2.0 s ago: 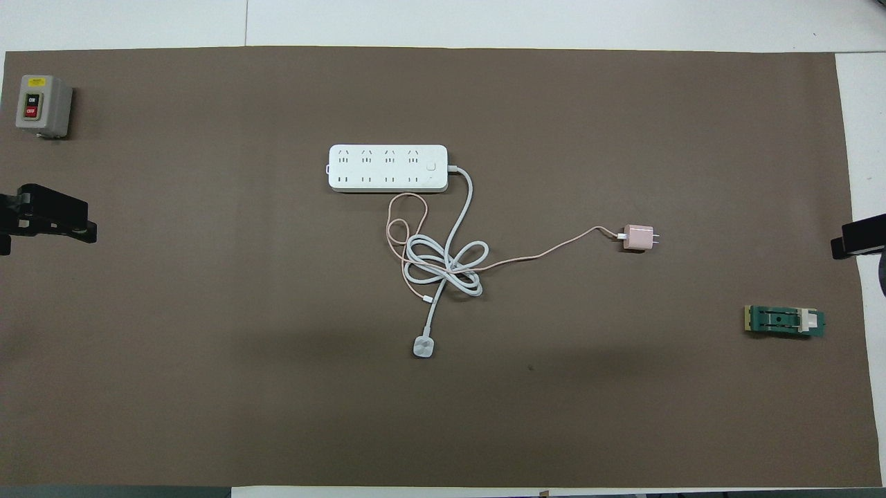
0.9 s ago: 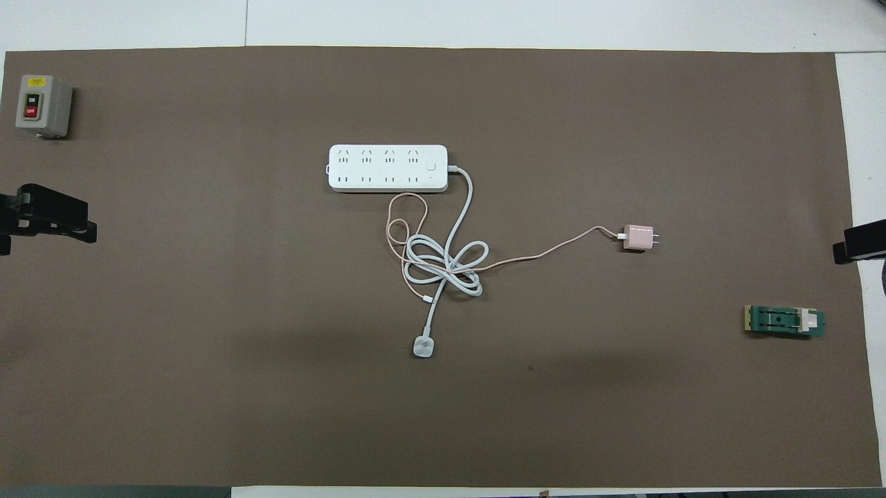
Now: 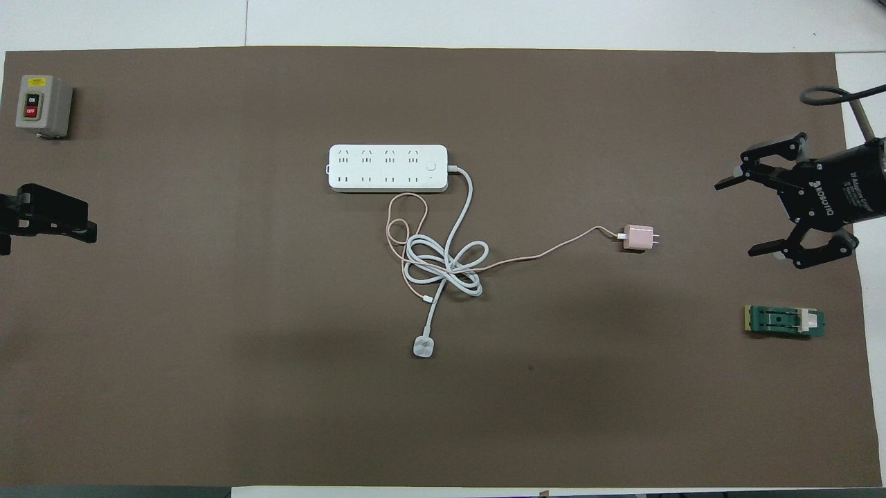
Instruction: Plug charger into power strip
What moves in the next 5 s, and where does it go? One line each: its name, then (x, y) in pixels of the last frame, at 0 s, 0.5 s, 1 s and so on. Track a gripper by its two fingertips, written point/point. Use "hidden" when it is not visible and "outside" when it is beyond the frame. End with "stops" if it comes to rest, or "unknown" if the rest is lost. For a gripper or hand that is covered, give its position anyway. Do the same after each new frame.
pink charger: (638, 238) (638, 238) (638, 238) (638, 238) (638, 238) (638, 238) (638, 239) (638, 244) (619, 222) (569, 192) (503, 189)
robot's right gripper: (743, 244)/(715, 184) (680, 241)/(671, 184) (666, 255)/(658, 204) (658, 266)/(647, 217) (652, 269)/(642, 221) (651, 266)/(642, 219) (647, 263)/(641, 225) (644, 256)/(639, 231) (627, 217)/(622, 190) (568, 206)/(563, 175) (495, 209)/(490, 177)

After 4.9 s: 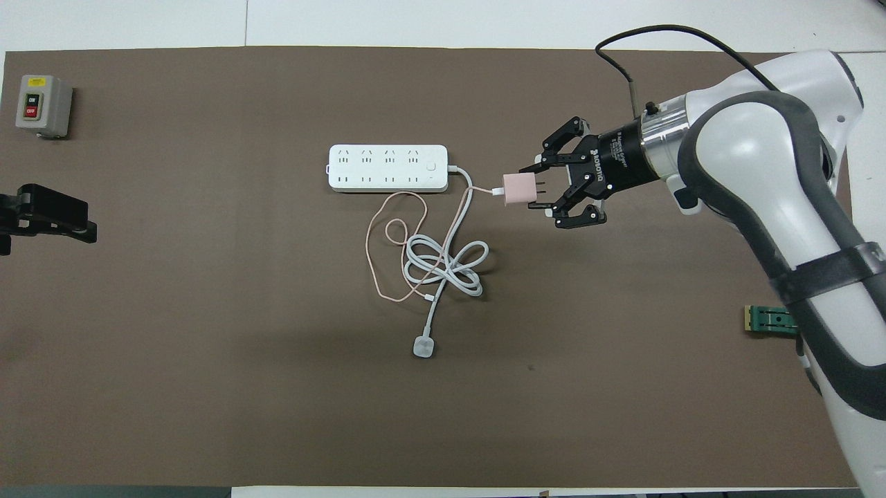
pink charger: (521, 188) (448, 190) (395, 185) (386, 187) stops
robot's left gripper: (87, 233)/(6, 245) (92, 223)/(11, 235) (133, 188)/(63, 200) (161, 178)/(95, 189) (181, 186)/(116, 195) (186, 201)/(120, 210) (227, 196)/(178, 215) (235, 151)/(206, 186) (268, 126)/(255, 175) (291, 104)/(289, 152) (358, 134)/(355, 166)
robot's right gripper: (510, 208)/(505, 177) (442, 213)/(438, 180) (407, 207)/(405, 172) (399, 208)/(398, 173) stops

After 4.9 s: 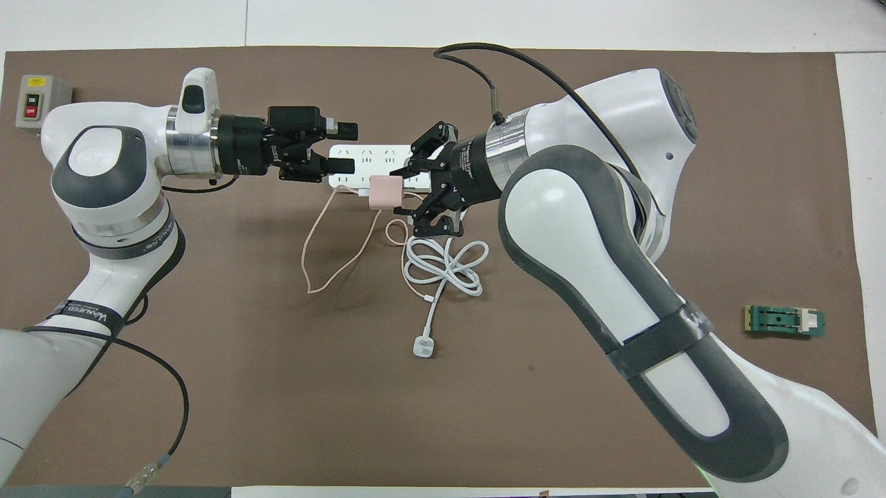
pink charger: (386, 192) (386, 192) (386, 192) (386, 192) (386, 192) (386, 192) (386, 192) (379, 187) (356, 190) (307, 187) (272, 177)
robot's left gripper: (354, 130)/(351, 163) (365, 155)/(366, 182) (380, 168)/(383, 192) (388, 186)/(391, 208) (388, 190)/(392, 210) (395, 197)/(397, 208) (397, 200)/(398, 207) (394, 194)/(395, 201) (357, 203)/(355, 210) (309, 201)/(304, 209) (273, 183)/(262, 189)
robot's right gripper: (397, 212)/(396, 178) (398, 212)/(396, 178) (398, 212)/(396, 178) (398, 212)/(396, 178) (398, 212)/(396, 178) (398, 212)/(396, 178) (398, 211)/(396, 178) (403, 222)/(401, 163) (419, 209)/(419, 146) (516, 160)/(520, 91) (614, 173)/(588, 109)

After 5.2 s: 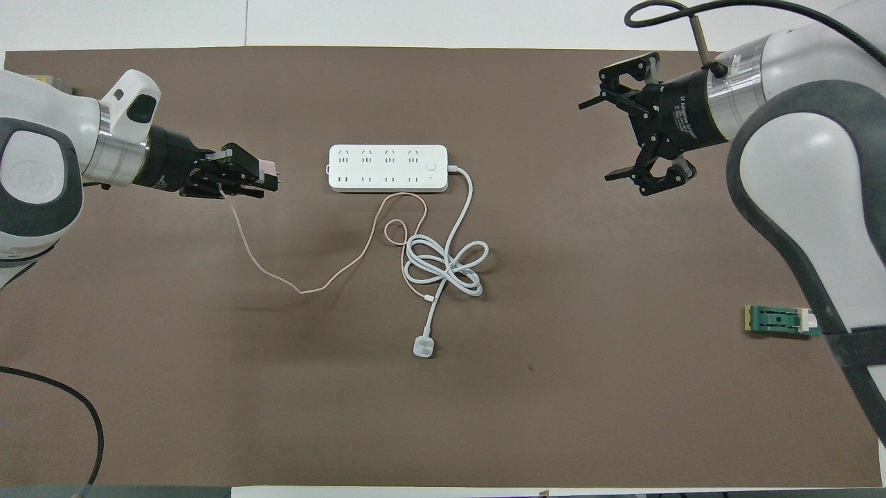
pink charger: (263, 173) (280, 159) (287, 147) (305, 149) (308, 151) (310, 154) hidden hidden hidden hidden hidden
robot's left gripper: (280, 180)/(268, 181) (286, 174)/(274, 169) (287, 165)/(278, 152) (301, 169)/(297, 153) (295, 162)/(294, 145) (296, 162)/(296, 145) (306, 167)/(306, 151) (315, 167)/(314, 151) (328, 172)/(327, 157) stops
robot's right gripper: (661, 178)/(618, 129) (761, 175)/(694, 165) (848, 206)/(772, 209) (874, 234)/(793, 238) stops

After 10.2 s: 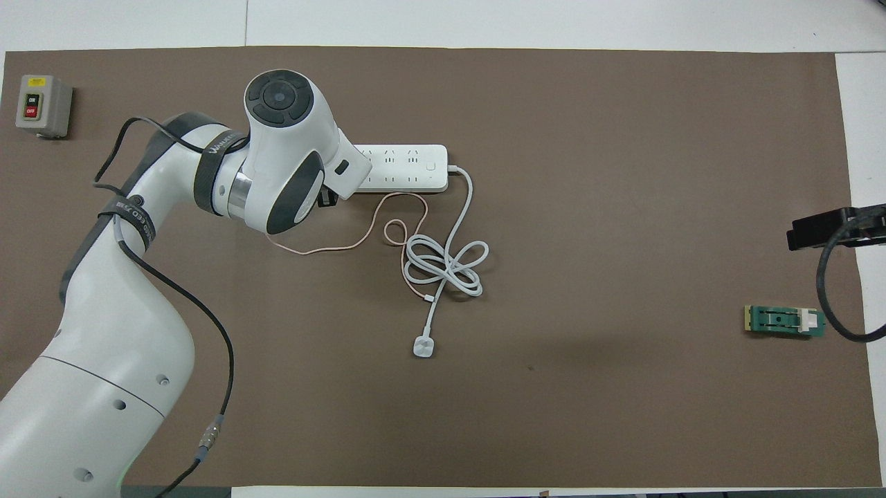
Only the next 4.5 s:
robot's left gripper: (331, 185)/(329, 171) (331, 185)/(329, 170) (331, 185)/(329, 170) (331, 184)/(330, 169) (331, 184)/(330, 169) (331, 185)/(329, 170) (331, 184)/(329, 170) (331, 184)/(330, 170) (332, 185)/(330, 171) (327, 184)/(318, 140)

